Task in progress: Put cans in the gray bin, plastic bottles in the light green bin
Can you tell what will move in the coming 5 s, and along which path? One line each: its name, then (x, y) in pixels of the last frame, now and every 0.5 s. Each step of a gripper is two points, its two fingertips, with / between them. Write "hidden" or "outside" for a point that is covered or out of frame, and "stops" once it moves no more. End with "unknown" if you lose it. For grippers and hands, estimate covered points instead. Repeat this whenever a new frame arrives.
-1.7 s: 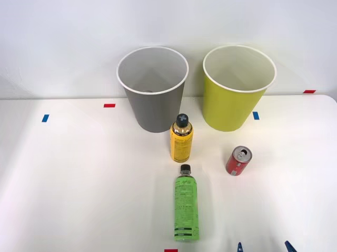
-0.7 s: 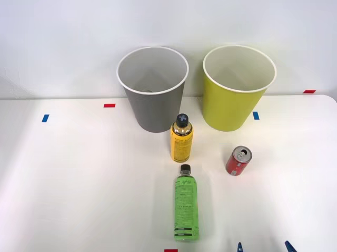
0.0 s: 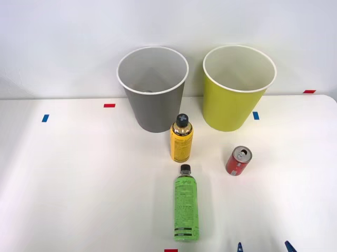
robot's right gripper: (242, 245)/(285, 244) (242, 245)/(285, 244) (242, 245)/(285, 244) (242, 245)/(285, 244) (242, 245)/(285, 244) (233, 226)/(274, 226) (228, 199)/(266, 198) (222, 178)/(258, 177) (220, 158)/(254, 157) (221, 151)/(255, 150) (230, 150)/(247, 149)

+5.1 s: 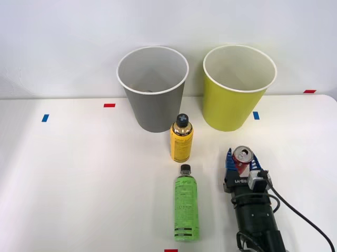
red soda can: (240, 161) (244, 160) (247, 159) (225, 122) (204, 85) (183, 52) (175, 62) (167, 72) (160, 80) hidden hidden
robot's right gripper: (234, 150)/(244, 149) (239, 150)/(243, 149) (242, 145)/(245, 144) (233, 117)/(236, 116) (209, 71)/(212, 70) (176, 34)/(179, 34) (150, 24)/(153, 23) (142, 25)/(147, 24) (129, 30)/(162, 21) (150, 39)/(187, 30) (189, 70)/(227, 61)

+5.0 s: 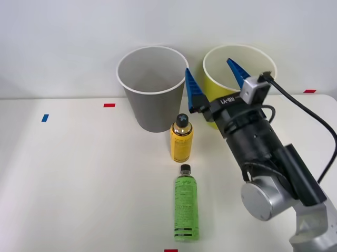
robot's right gripper: (189, 70)/(227, 61) (229, 113)/(269, 107) (245, 148)/(288, 142) (247, 171)/(289, 166) (248, 175)/(288, 174) (245, 195)/(284, 192) (241, 223)/(283, 218) (244, 242)/(287, 239) (244, 246)/(287, 243) stops

